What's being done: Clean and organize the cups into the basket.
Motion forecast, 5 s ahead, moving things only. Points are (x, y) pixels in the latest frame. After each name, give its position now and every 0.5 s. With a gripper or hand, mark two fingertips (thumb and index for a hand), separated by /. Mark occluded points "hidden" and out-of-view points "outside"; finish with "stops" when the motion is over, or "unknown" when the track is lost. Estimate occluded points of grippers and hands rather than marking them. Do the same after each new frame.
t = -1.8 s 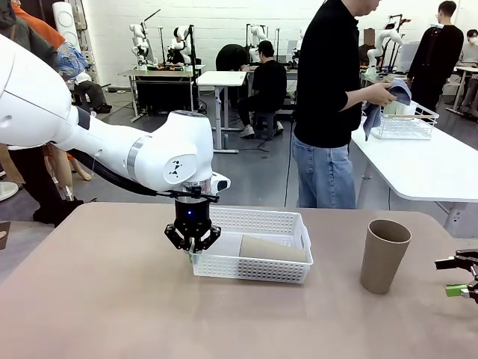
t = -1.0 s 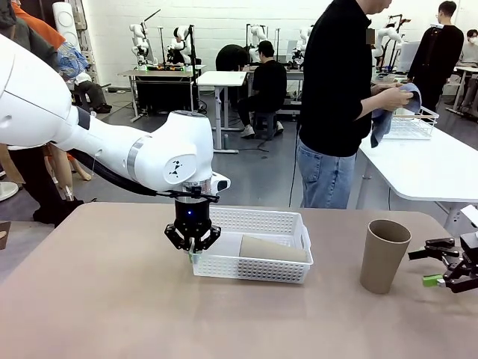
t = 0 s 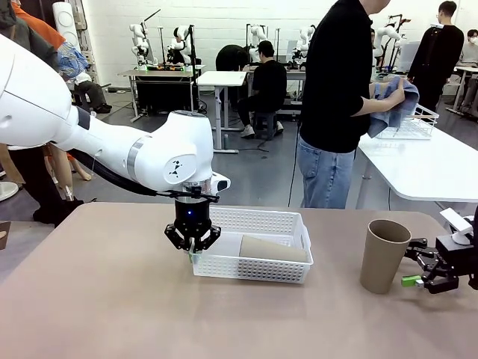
brown cup: (385, 257) (385, 257) (385, 257) (385, 257) (385, 257) (386, 231) (387, 218) (384, 217) (337, 206) (305, 202) (301, 208)
blue towel: (394, 105) (393, 105) (397, 104) (401, 103) (406, 101) (407, 98) (407, 100) (409, 105) hidden hidden hidden
hand on the left: (402, 81)/(403, 89) (403, 81)/(401, 92) (400, 82)/(400, 91) (395, 82)/(398, 89) (391, 83)/(396, 87) (397, 80)/(398, 87) (402, 78)/(401, 86) (407, 80)/(407, 87) outside outside outside
robot's right gripper: (388, 257)/(403, 282) (379, 257)/(395, 281) (368, 262)/(384, 285) (364, 273)/(368, 278) (365, 266)/(376, 283) (363, 245)/(376, 265) (365, 233)/(379, 254) (365, 235)/(378, 256) (325, 217)/(329, 231) (322, 230)/(322, 245) (328, 221)/(331, 237)

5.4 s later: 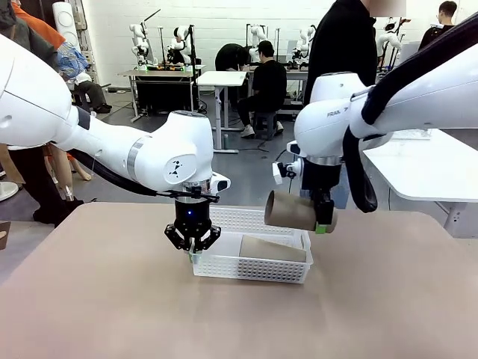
brown cup: (299, 212) (282, 213) (267, 215) (269, 221) (270, 224) (270, 223) (265, 227) (258, 235) stops
hand on the left: outside outside outside outside outside outside outside (401, 85)/(406, 92) outside outside (413, 93)/(416, 103)
robot's right gripper: (315, 217)/(319, 233) (287, 218)/(292, 234) (281, 221)/(284, 236) (280, 232)/(285, 245) (284, 233)/(289, 246) (282, 234)/(287, 246) (281, 234)/(287, 250) (278, 235)/(284, 251) (272, 225)/(277, 241) (321, 190)/(327, 206) (422, 187)/(454, 206)

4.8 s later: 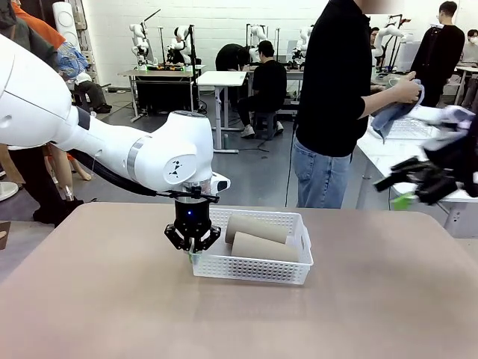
green cup: (394, 110) (388, 137) (387, 175) (384, 213) (376, 245) (372, 250) stops
blue towel: (395, 111) (397, 115) (395, 117) (394, 118) (394, 119) (394, 119) (394, 118) (394, 114) (379, 107) (371, 108) (375, 109)
hand on the left: (415, 73)/(421, 88) (408, 113)/(411, 126) (400, 147)/(402, 163) (393, 181)/(392, 200) (392, 210)/(377, 230) (386, 215)/(371, 238) (389, 198)/(375, 215) (415, 110)/(421, 120) (391, 86)/(396, 94) (377, 86)/(386, 94) (383, 88)/(392, 96)
hand on the right: outside outside outside (398, 107)/(410, 94) (397, 108)/(409, 94) (397, 109)/(409, 94) (396, 108)/(409, 93) (394, 101)/(406, 89) (377, 90)/(384, 85) (367, 89)/(375, 85) (373, 90)/(381, 86)
robot's right gripper: (382, 190)/(400, 206) (436, 185)/(475, 206) (436, 185)/(475, 206) (436, 185)/(475, 206) (445, 183)/outside (436, 183)/(474, 204) stops

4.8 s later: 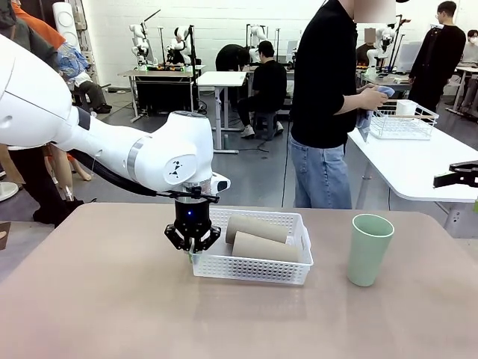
blue towel: (372, 108) (379, 109) (390, 111) (392, 114) (398, 114) (404, 114) (414, 117) (435, 114) (427, 139) (420, 160) (424, 161)
hand on the left: (379, 87)/(388, 96) (389, 88)/(398, 96) (403, 91)/(411, 97) (411, 95)/(413, 103) (422, 97)/(423, 106) (433, 99)/(436, 108) (455, 99)/(457, 108) (476, 98)/(477, 108) (449, 128)/(449, 139) (443, 156)/(446, 166) (448, 161)/(454, 169)
hand on the right: (369, 90)/(376, 86) (379, 91)/(387, 87) (391, 93)/(401, 89) (396, 92)/(404, 88) (400, 88)/(409, 84) (404, 83)/(414, 78) (414, 84)/(426, 79) (425, 95)/(432, 91) (405, 115)/(409, 111) outside outside
robot's right gripper: (437, 183)/(475, 205) (437, 183)/(475, 205) (437, 183)/(475, 205) (437, 183)/(475, 205) (443, 203)/outside (433, 241)/(461, 269) (405, 249)/(422, 271) (404, 249)/(420, 269) (397, 250)/(408, 271) (375, 255)/(383, 277) (371, 252)/(380, 274)

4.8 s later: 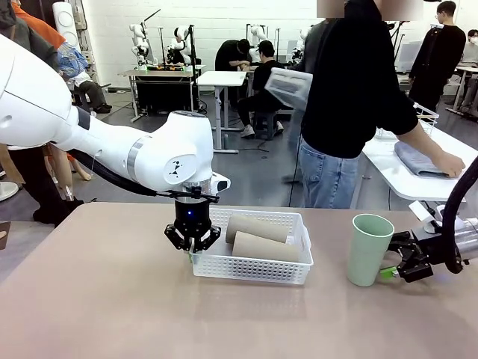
green cup: (369, 250) (368, 249) (367, 248) (366, 244) (365, 240) (361, 225) (352, 181) (345, 175) (317, 168) (300, 176) (289, 194)
blue towel: (423, 160) (426, 161) (428, 162) (426, 161) (425, 161) (425, 160) (430, 158) (434, 158) (438, 161) stops
hand on the left: (456, 164)/(462, 172) (436, 156)/(442, 165) (422, 150)/(427, 160) (430, 152)/(434, 161) (437, 155)/(442, 163) (439, 156)/(443, 163) (418, 152)/(423, 159) (406, 152)/(411, 160) (359, 186)/(367, 192) (341, 198)/(350, 203) (343, 197)/(351, 202)
robot's right gripper: (373, 253)/(382, 275) (366, 253)/(376, 274) (360, 256)/(371, 277) (349, 254)/(363, 275) (347, 261)/(351, 267) (344, 233)/(352, 249) (338, 185)/(340, 196) (338, 188)/(339, 200) (320, 176)/(320, 191) (306, 201)/(305, 214) (279, 207)/(281, 220)

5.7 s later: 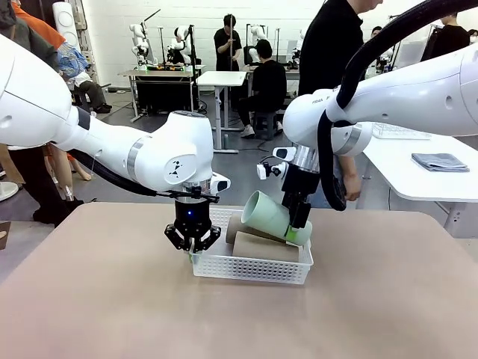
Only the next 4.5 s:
hand on the left: (347, 195)/(353, 200) (350, 200)/(357, 205) (353, 205)/(361, 209) (353, 202)/(362, 206) (348, 201)/(356, 205) stops
robot's right gripper: (284, 228)/(289, 239) (285, 228)/(291, 241) (285, 205)/(292, 218) (363, 154)/(379, 175) (393, 211)/(412, 237) (389, 211)/(406, 235) (391, 211)/(409, 236) (391, 211)/(409, 236) (442, 206)/(463, 222) outside

